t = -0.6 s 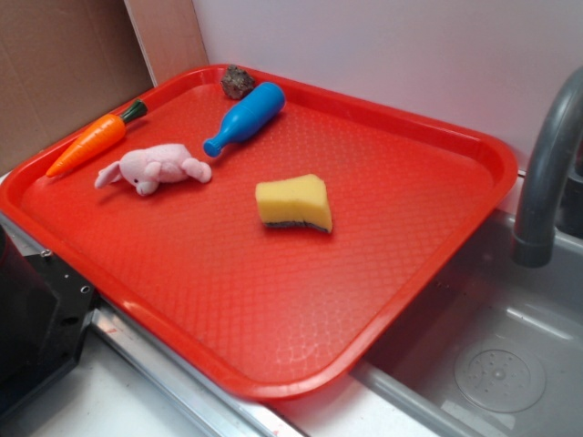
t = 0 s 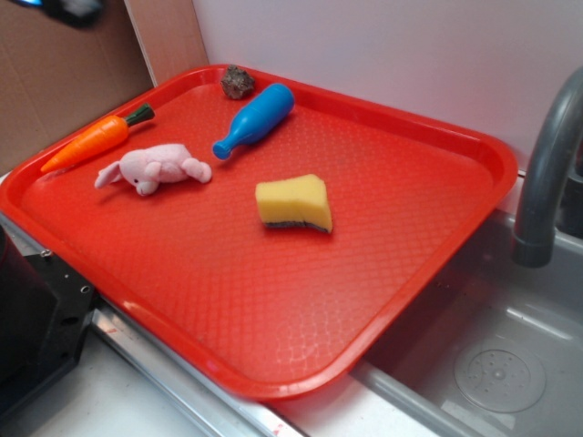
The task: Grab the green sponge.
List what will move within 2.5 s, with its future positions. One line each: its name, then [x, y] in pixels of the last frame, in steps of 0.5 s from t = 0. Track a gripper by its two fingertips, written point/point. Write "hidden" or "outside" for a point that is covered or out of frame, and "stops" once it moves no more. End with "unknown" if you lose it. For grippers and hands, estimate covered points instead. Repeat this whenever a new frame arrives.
yellow sponge with dark green pad: [293, 203] [293, 203] [293, 203] [291, 203] [288, 205] [225, 121]
robot's right gripper: [56, 13]/[95, 30] [279, 106]/[297, 143] [299, 158]/[311, 198] [293, 190]/[300, 221] [292, 201]/[298, 221] [196, 84]/[211, 95]

